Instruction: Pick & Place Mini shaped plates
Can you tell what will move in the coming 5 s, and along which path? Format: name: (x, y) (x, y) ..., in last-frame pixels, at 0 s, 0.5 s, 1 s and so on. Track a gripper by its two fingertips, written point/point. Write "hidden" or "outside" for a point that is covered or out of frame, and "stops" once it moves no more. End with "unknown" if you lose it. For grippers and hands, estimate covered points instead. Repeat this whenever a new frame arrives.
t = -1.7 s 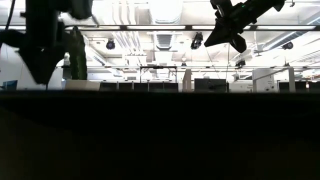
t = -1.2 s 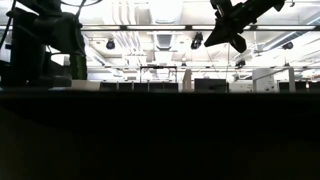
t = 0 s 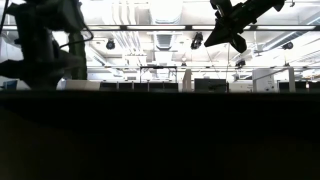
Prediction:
robot's left gripper: (51, 105)/(51, 105) (104, 93)/(104, 93) (162, 103)/(162, 103) (194, 115)/(194, 115) (191, 118)/(192, 117) (189, 95)/(191, 93) (166, 35)/(167, 34) (138, 25)/(139, 24) (133, 24)/(134, 22) stops
robot's right gripper: (205, 45)/(205, 45) (205, 45)/(205, 45) (205, 45)/(205, 46) (205, 46)/(205, 46) (205, 45)/(205, 45) (205, 45)/(205, 45) (220, 52)/(220, 52) (226, 63)/(227, 65) (214, 88)/(218, 92) (210, 107)/(215, 110) (207, 114)/(212, 117)

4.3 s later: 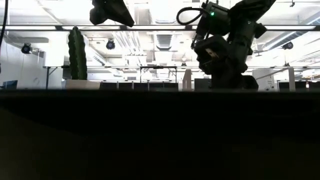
small square plate: hidden hidden hidden hidden hidden (228, 79) (240, 74) (247, 84) (251, 93) (250, 94) (249, 94)
robot's right gripper: (213, 101)/(218, 104) (207, 114)/(212, 117) (207, 117)/(212, 119) (209, 116)/(209, 116) (216, 92)/(216, 92) (235, 69)/(235, 69) (241, 67)/(241, 67) (248, 78)/(248, 78) (251, 89)/(251, 89) (251, 90)/(251, 90) (249, 88)/(249, 88)

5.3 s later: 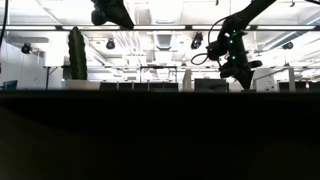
robot's left gripper: (132, 27)/(133, 26) (132, 27)/(133, 26) (132, 27)/(133, 26) (132, 27)/(133, 26) (132, 27)/(133, 26) (132, 27)/(133, 26) (112, 43)/(113, 43) (63, 51)/(64, 50) (15, 60)/(17, 60) outside outside
robot's right gripper: (248, 90)/(248, 90) (252, 95)/(252, 95) (251, 97)/(251, 97) (252, 97)/(252, 97) (251, 98)/(252, 97) (247, 92)/(250, 91) (228, 63)/(228, 63) (214, 41)/(214, 41) (212, 39)/(212, 39) stops

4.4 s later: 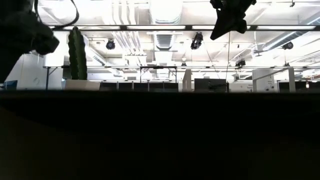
robot's left gripper: outside outside outside outside (53, 73)/(53, 73) (123, 80)/(123, 80) (160, 99)/(160, 99) (174, 106)/(174, 106) (173, 112)/(173, 112) (176, 114)/(175, 114) (179, 114)/(176, 113)
robot's right gripper: (212, 39)/(212, 39) (212, 39)/(212, 39) (211, 38)/(211, 38) (210, 37)/(210, 37) (210, 37)/(210, 37) (210, 37)/(210, 37) (213, 31)/(213, 31) (217, 22)/(217, 22) stops

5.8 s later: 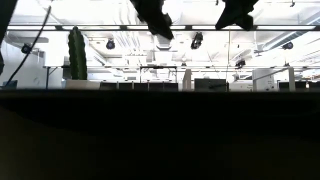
small curved plate: hidden hidden hidden hidden hidden hidden hidden hidden (182, 75) (216, 52) (228, 65)
robot's left gripper: (170, 37)/(168, 34) (129, 26)/(129, 24) (111, 24)/(111, 22) (110, 25)/(110, 22) (110, 25)/(110, 22) (110, 24)/(109, 22) (110, 23)/(109, 21) (110, 23)/(109, 21) (110, 23)/(109, 21) (110, 22)/(109, 20) (113, 19)/(112, 17)
robot's right gripper: (216, 29)/(216, 29) (197, 51)/(197, 51) (181, 69)/(181, 69) (172, 87)/(172, 87) (172, 88)/(172, 89) (171, 93)/(171, 95) (162, 120)/(162, 120) (164, 120)/(164, 120) (180, 74)/(180, 74) (223, 51)/(223, 51) (237, 66)/(237, 66)

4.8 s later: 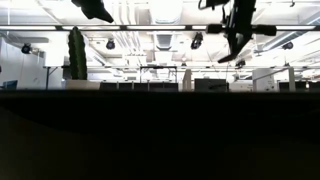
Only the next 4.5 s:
small curved plate: (229, 57) (227, 76) hidden hidden hidden hidden hidden hidden hidden hidden
robot's left gripper: (112, 20)/(111, 18) (113, 19)/(112, 17) (113, 19)/(112, 17) (113, 19)/(112, 17) (113, 19)/(112, 17) (113, 19)/(112, 17) (113, 21)/(112, 19) (122, 47)/(121, 47) (136, 82)/(136, 82) (139, 101)/(139, 103)
robot's right gripper: (233, 59)/(233, 59) (231, 77)/(231, 77) (235, 101)/(235, 101) (233, 103)/(233, 103) (236, 106)/(236, 106) (233, 106)/(236, 106) (228, 88)/(230, 88) (220, 60)/(220, 60) (221, 43)/(221, 43) (221, 44)/(221, 44)

